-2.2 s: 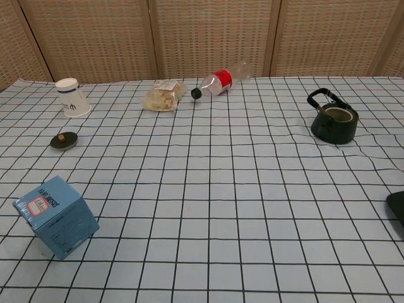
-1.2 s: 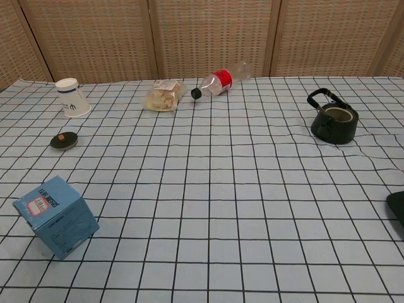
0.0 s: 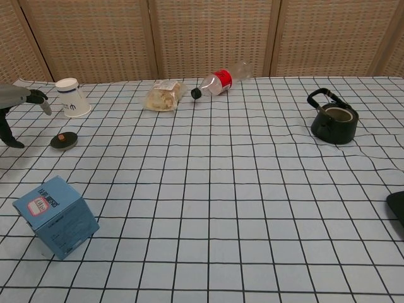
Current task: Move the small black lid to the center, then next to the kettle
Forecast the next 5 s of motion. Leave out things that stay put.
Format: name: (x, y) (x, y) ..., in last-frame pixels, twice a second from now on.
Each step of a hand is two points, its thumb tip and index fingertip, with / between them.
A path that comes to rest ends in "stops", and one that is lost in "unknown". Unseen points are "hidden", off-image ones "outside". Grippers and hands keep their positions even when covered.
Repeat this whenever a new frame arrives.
small black lid: (64, 141) (64, 141) (64, 142) (70, 137) (87, 121) (150, 119) (201, 135) (220, 145) stops
left robot hand: (24, 146)/(50, 114) (47, 148)/(67, 125) (55, 151)/(72, 131) (64, 147)/(81, 128) (81, 132)/(98, 112) (143, 130)/(159, 111) (193, 144)/(209, 117) (202, 148)/(222, 101) (144, 123)/(167, 64) (71, 97)/(97, 32) outside

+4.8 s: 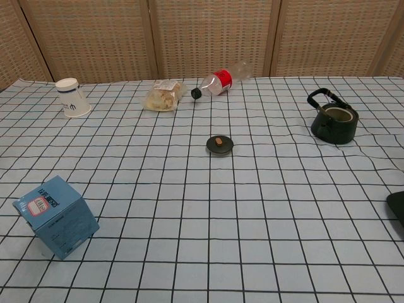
small black lid: (220, 145) (220, 145) (220, 145) (220, 145) (220, 145) (220, 146) (233, 135) (264, 105) (310, 95) (334, 100) (335, 104)
right robot hand: outside (277, 150)/(254, 106) (254, 154)/(237, 118) (238, 156)/(225, 127) (231, 158)/(220, 134) (225, 159)/(215, 137) (236, 147)/(226, 127) (267, 118)/(257, 96) (312, 107)/(302, 84) (336, 111)/(327, 90) (336, 116)/(327, 95)

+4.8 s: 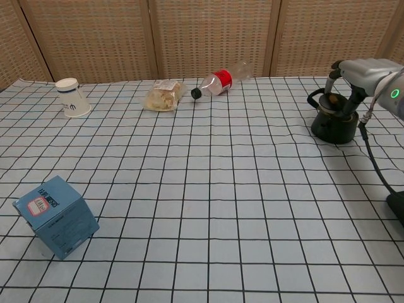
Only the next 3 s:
small black lid: (334, 104) (336, 105) (337, 110) (338, 112) stops
right robot hand: (335, 115)/(326, 94) (338, 117)/(328, 95) (341, 120)/(330, 89) (348, 116)/(336, 91) (351, 119)/(338, 101) (351, 126)/(337, 109) (350, 128)/(336, 111)

